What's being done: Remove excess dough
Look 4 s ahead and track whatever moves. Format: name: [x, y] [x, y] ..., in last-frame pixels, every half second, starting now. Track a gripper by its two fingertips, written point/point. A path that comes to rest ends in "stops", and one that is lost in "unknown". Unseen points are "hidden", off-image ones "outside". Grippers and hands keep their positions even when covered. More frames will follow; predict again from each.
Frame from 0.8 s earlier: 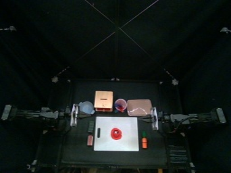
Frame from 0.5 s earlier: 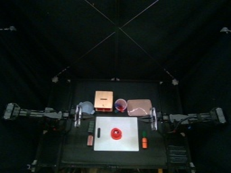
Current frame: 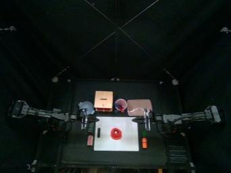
robot's left gripper: [97, 121]/[97, 121] [103, 125]/[103, 125] [107, 128]/[106, 132] [110, 128]/[109, 135] [110, 130]/[110, 134] [112, 131]/[111, 134] stops
robot's right gripper: [134, 120]/[134, 120] [129, 121]/[129, 121] [124, 128]/[124, 128] [120, 133]/[120, 127] [118, 135]/[118, 129] [117, 136]/[117, 130] stops

